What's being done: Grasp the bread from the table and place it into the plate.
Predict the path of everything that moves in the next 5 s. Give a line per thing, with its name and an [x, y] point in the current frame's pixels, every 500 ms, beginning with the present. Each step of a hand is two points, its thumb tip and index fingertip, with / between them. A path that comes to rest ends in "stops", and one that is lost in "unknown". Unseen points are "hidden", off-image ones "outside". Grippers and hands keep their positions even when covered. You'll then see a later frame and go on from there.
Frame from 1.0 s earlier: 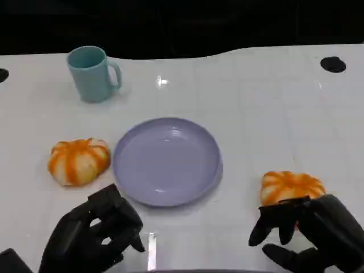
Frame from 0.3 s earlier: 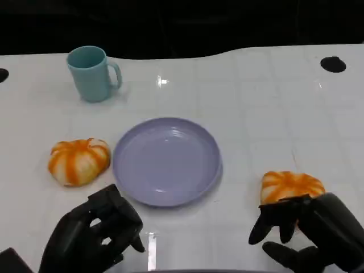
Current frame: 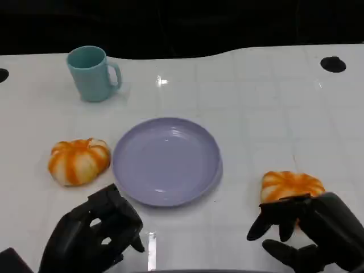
orange striped bread bun: [293, 198] [293, 198] [293, 198] [293, 198] [292, 198] [289, 188] [275, 174] [246, 159] [217, 144] [196, 138] [187, 147]
left robot hand: [135, 229]/[143, 251] [135, 228]/[143, 250] [135, 228]/[143, 250] [136, 227]/[145, 250] [136, 226]/[145, 249] [136, 226]/[145, 249] [137, 227]/[145, 249] [138, 227]/[146, 250] [140, 227]/[147, 250] [142, 228]/[148, 251] [144, 230]/[150, 253]
right robot hand: [263, 243]/[249, 239] [276, 225]/[249, 187] [301, 242]/[266, 172] [298, 236]/[267, 170] [291, 234]/[265, 175] [280, 216]/[261, 175] [262, 197]/[248, 168] [233, 183]/[220, 155] [205, 169]/[192, 142] [186, 161]/[171, 130] [181, 160]/[162, 121]

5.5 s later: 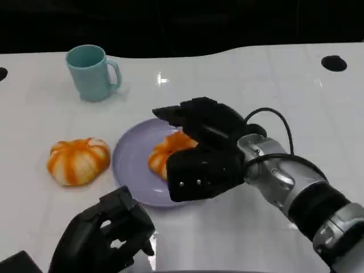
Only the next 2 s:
right robot hand: [176, 159]/[153, 111] [181, 166]/[161, 113] [214, 177]/[196, 151] [247, 207]/[230, 195] [263, 228]/[251, 225]

